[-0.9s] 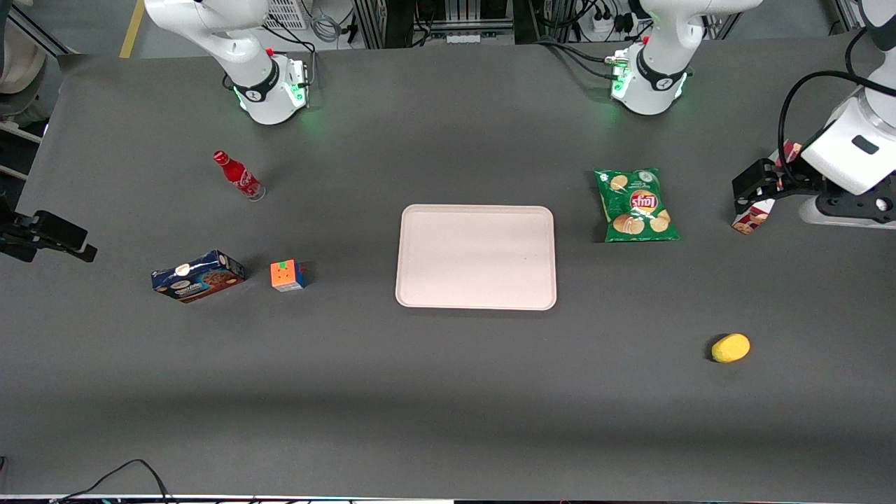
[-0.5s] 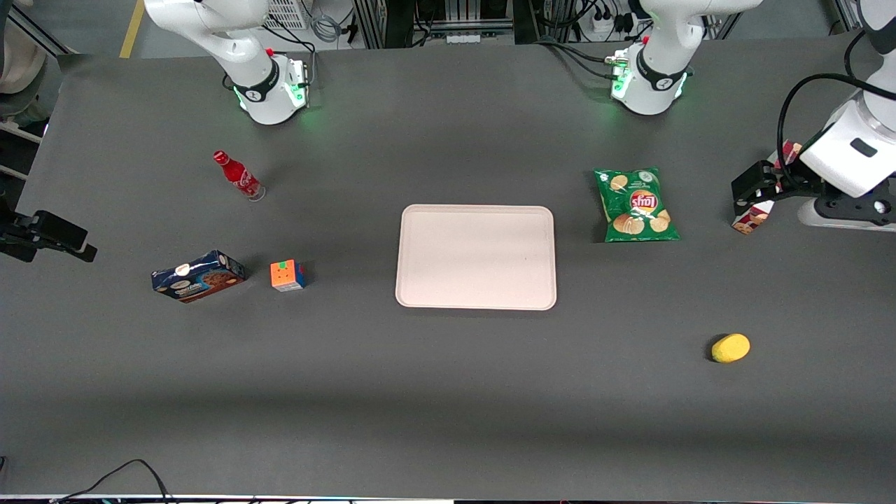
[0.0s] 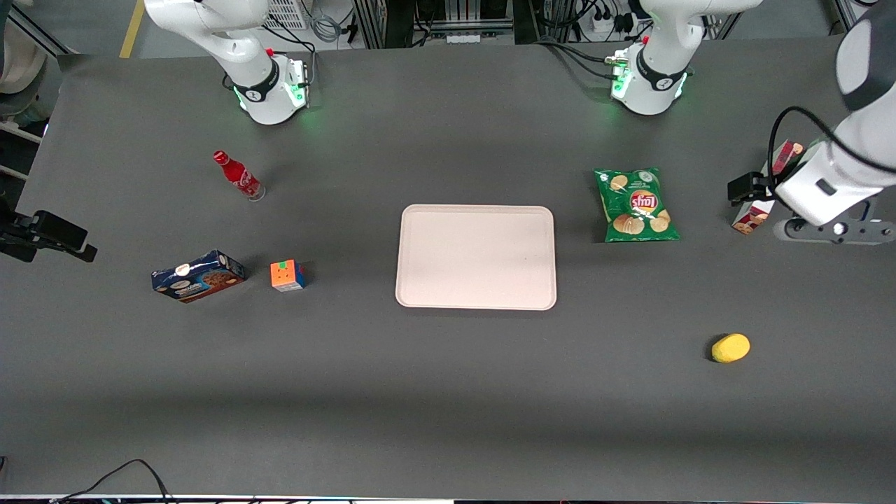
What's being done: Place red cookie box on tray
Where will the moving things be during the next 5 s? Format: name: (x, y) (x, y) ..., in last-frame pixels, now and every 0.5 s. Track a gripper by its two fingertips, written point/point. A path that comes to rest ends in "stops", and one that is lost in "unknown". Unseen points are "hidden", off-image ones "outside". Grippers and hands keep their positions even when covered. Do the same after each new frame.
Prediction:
red cookie box: (767, 188) (767, 188) (767, 188) (767, 188) (765, 188) (764, 188) (765, 190) (775, 218) (750, 236) (628, 235) (586, 242)
gripper: (735, 201)/(792, 202) (752, 192)/(799, 205) (754, 178)/(790, 200) (761, 178)/(794, 201) (760, 176)/(791, 199) (757, 175)/(780, 192) (763, 183)/(771, 188) (776, 210)/(784, 215) (748, 234)/(757, 238) (618, 232)/(627, 233) (557, 247)/(565, 247)

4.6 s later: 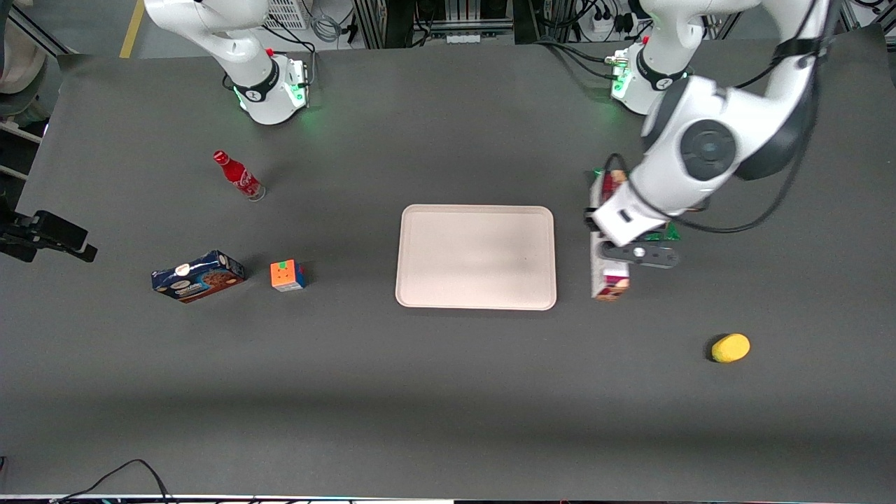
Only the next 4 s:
red cookie box: (610, 235) (581, 243) (553, 251) (538, 254) stops
gripper: (602, 233)/(612, 234) (552, 248)/(560, 248) (536, 250)/(543, 250) (534, 251)/(543, 251) (519, 256)/(555, 255) (553, 278)/(599, 277) (708, 264)/(769, 265) (789, 235)/(857, 236) (782, 244)/(847, 245)

